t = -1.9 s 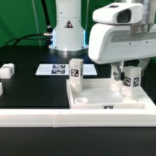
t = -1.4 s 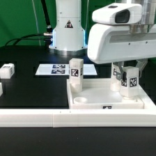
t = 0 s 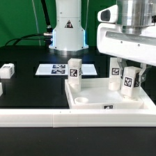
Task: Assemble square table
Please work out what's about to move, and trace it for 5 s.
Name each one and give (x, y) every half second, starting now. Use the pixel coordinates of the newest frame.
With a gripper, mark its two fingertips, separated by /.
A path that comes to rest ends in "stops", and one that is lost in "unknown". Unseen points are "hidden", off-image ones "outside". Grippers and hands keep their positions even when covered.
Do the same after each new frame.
white table leg: (75, 73) (75, 73) (74, 72) (74, 72) (74, 72) (75, 72) (75, 72) (76, 72) (79, 71) (80, 70) (80, 70)
white table leg: (116, 71) (115, 71) (115, 71) (115, 71) (115, 71) (115, 71) (115, 71) (117, 71) (119, 71) (120, 70) (120, 70)
gripper: (127, 76)/(138, 80) (125, 75)/(141, 81) (121, 75)/(148, 80) (120, 75)/(149, 76) (120, 77)/(146, 75) (123, 77)/(141, 75) (126, 77)/(137, 76) (126, 76)/(139, 77) (127, 75)/(139, 78) (127, 75)/(139, 78) (118, 75)/(146, 79)

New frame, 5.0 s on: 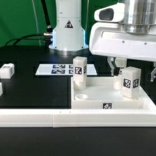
gripper: (118, 75)/(146, 79) (118, 77)/(147, 77) (119, 78)/(144, 75) (121, 79)/(139, 75) (125, 78)/(136, 76) (123, 78)/(136, 78) (126, 77)/(139, 79) (127, 76)/(138, 80) (129, 76)/(136, 80) (122, 74)/(145, 81) (120, 75)/(149, 79)

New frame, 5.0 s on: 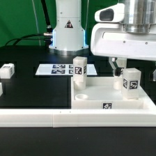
gripper: (120, 75)/(149, 79) (119, 76)/(148, 77) (119, 78)/(144, 76) (125, 77)/(138, 77) (125, 77)/(138, 78) (125, 76)/(137, 79) (127, 75)/(134, 79) (127, 75)/(134, 80) (123, 74)/(144, 81) (122, 75)/(150, 79) (120, 77)/(150, 77)

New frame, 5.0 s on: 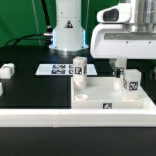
gripper: (120, 77)/(150, 77) (121, 78)/(144, 77) (126, 78)/(139, 77) (126, 77)/(139, 78) (126, 77)/(137, 79) (127, 76)/(135, 79) (130, 76)/(132, 79) (133, 75)/(134, 81) (129, 74)/(142, 81) (123, 74)/(146, 79) (107, 63)/(137, 63)

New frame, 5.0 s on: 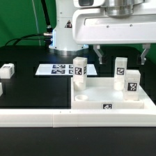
white table leg: (132, 85) (132, 85) (131, 86) (130, 87) (125, 87) (123, 88) stops
white square tabletop: (105, 94) (105, 94) (105, 94) (104, 94) (101, 94) (99, 94) stops
gripper: (107, 63)/(137, 63) (120, 72)/(150, 73) (123, 75)/(149, 75) (124, 75)/(138, 76) (118, 76)/(131, 77) (106, 65)/(135, 65) (91, 63)/(120, 62) (74, 66)/(102, 65) (55, 67)/(82, 67) (41, 69)/(68, 69) (8, 69)/(34, 69)

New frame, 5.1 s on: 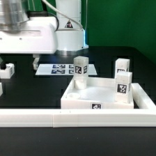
gripper: (6, 69)/(32, 69) (2, 71)/(26, 72) outside/(13, 70) outside/(12, 70) outside/(7, 70) outside/(5, 70) outside/(8, 70) outside/(11, 70) outside/(14, 70) outside/(18, 70) (1, 70)/(16, 70)

